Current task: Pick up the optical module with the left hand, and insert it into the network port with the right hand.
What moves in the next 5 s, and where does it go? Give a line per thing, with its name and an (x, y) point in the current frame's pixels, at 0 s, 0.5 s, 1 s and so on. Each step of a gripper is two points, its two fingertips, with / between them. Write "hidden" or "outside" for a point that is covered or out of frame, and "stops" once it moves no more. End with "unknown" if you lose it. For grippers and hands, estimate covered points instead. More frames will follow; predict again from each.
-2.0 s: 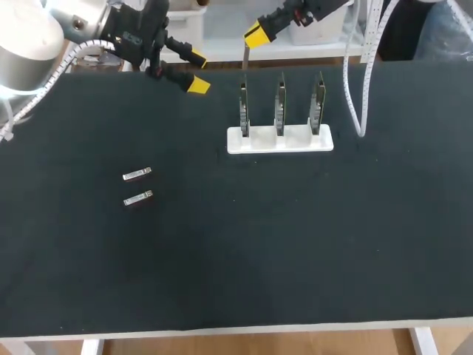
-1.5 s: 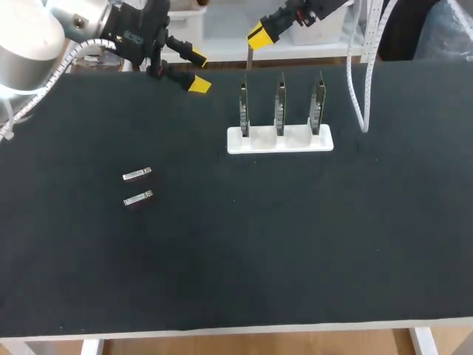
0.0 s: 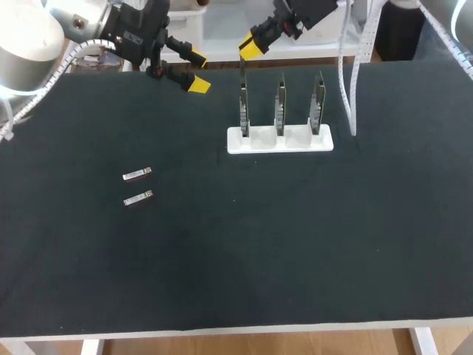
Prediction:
silver optical module: (242, 67) (243, 70) (243, 74) stops
robot's right gripper: (242, 55)/(241, 51) (243, 58)/(242, 55) (245, 64)/(244, 60) stops

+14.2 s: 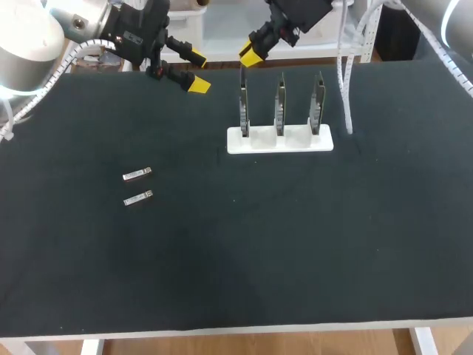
silver optical module: (243, 75) (243, 76) (243, 77) (243, 80) (243, 83) (243, 85) (243, 90) stops
robot's right gripper: (243, 62)/(242, 58) (244, 64)/(243, 60) (243, 65)/(242, 61) (244, 66)/(243, 62) (243, 71)/(242, 67) (243, 72)/(242, 68) (245, 78)/(241, 61) (244, 74)/(241, 62) (242, 69)/(242, 69) (240, 72)/(240, 72) (241, 75)/(241, 75)

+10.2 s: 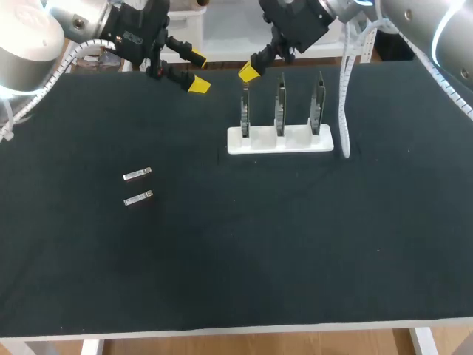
robot's left gripper: (204, 63)/(207, 87) (204, 63)/(207, 87) (204, 63)/(207, 87) (204, 63)/(207, 87) (204, 63)/(207, 87) (204, 63)/(207, 87) (204, 63)/(207, 87) (204, 63)/(207, 87) (204, 63)/(207, 87) (204, 63)/(207, 87) (188, 59)/(195, 81)
robot's right gripper: (242, 77)/(242, 77) (243, 70)/(242, 69) (254, 55)/(254, 55) (281, 54)/(280, 54) (303, 58)/(303, 58) (311, 65)/(310, 65) (308, 59)/(308, 59) (312, 61)/(312, 61) (311, 62)/(309, 60) (316, 68)/(306, 55) (317, 68)/(305, 54)

